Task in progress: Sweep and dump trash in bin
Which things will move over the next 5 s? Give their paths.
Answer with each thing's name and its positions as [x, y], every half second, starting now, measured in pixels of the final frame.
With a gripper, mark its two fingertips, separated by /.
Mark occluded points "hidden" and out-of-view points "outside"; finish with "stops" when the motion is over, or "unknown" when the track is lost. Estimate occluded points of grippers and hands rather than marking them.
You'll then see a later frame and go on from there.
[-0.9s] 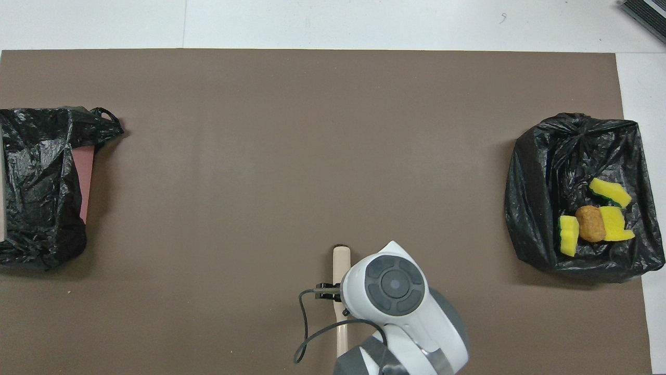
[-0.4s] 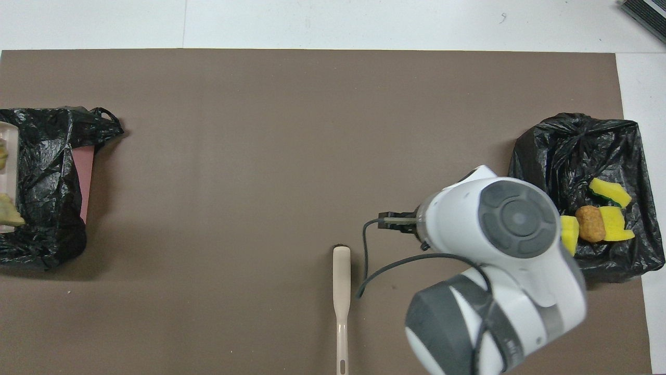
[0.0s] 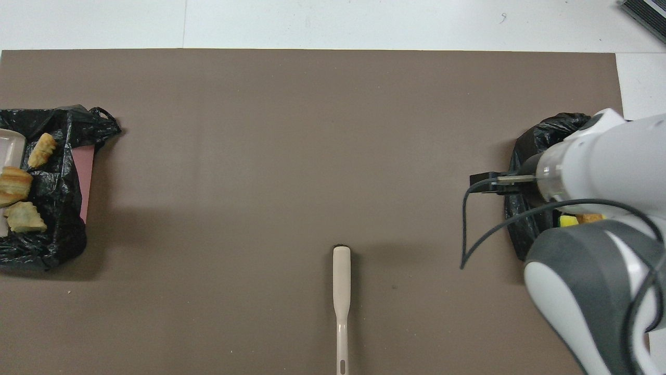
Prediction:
beige dustpan: [7, 172] hidden hidden [67, 150] [116, 141] [195, 141] [250, 137] [300, 137] [329, 145] [336, 149] [337, 150]
robot's left gripper: outside outside outside outside [69, 182]/[58, 168] [162, 198]/[147, 189] [248, 199]/[233, 194] [314, 191]/[300, 190] [340, 196]/[327, 196] [337, 182]/[298, 185] [262, 139]/[221, 144]
robot's right gripper: [524, 187]/[474, 186] [633, 184]/[572, 181] [657, 187]/[595, 184] outside/[611, 184] stops

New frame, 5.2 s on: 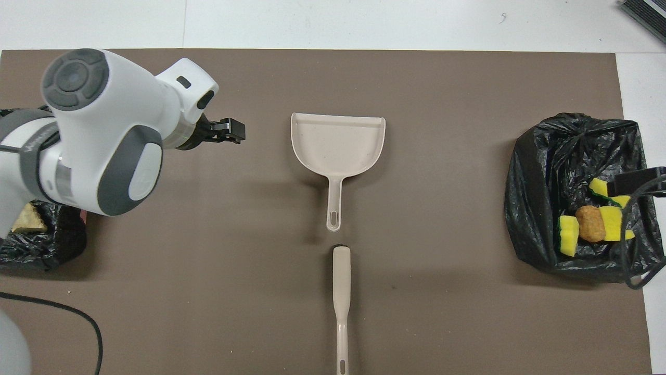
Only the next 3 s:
robot's left gripper: [230, 136]/[186, 139] [141, 142]/[92, 140] [95, 161]/[40, 160] [55, 174]/outside [57, 175]/outside [67, 177]/[7, 173] [66, 177]/[6, 174]

